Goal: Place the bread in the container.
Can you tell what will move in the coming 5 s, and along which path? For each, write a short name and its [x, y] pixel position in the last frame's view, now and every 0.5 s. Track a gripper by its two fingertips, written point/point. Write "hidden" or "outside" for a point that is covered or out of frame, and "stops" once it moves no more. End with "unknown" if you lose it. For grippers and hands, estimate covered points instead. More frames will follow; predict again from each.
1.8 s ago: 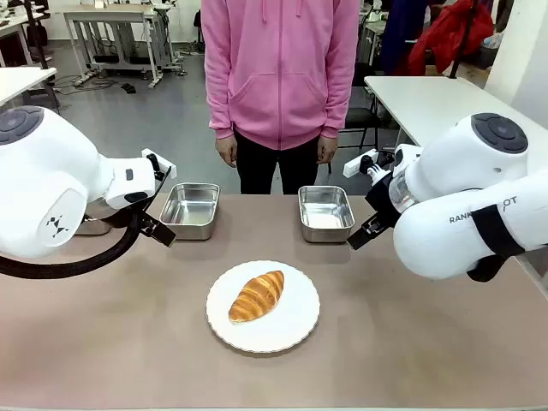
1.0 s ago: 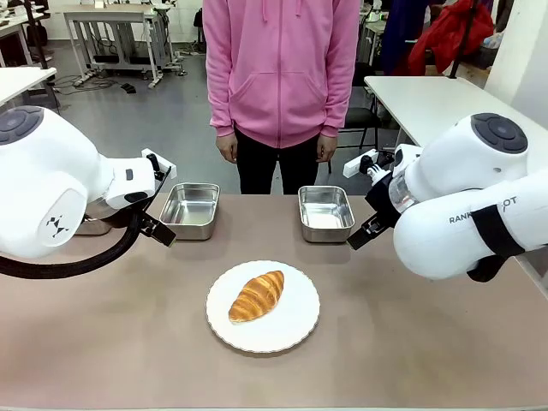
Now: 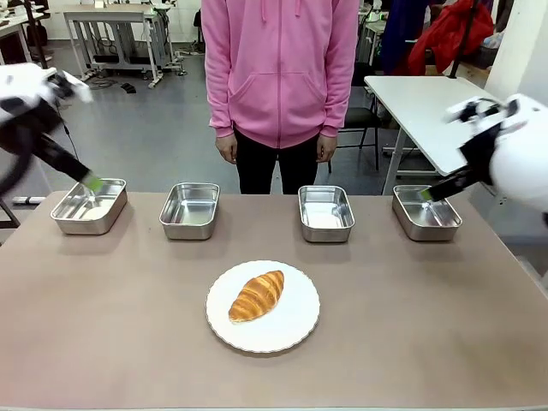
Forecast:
robot's left gripper: [104, 191]/[82, 173] [48, 181]/[43, 163] [54, 177]/[46, 159] [17, 140]/[21, 126] outside outside outside outside outside stops
robot's right gripper: [451, 179]/[422, 196] [493, 174]/[470, 192] [481, 175]/[457, 194] [503, 133]/[481, 148] [523, 114]/[507, 128] [537, 114]/[520, 126] stops

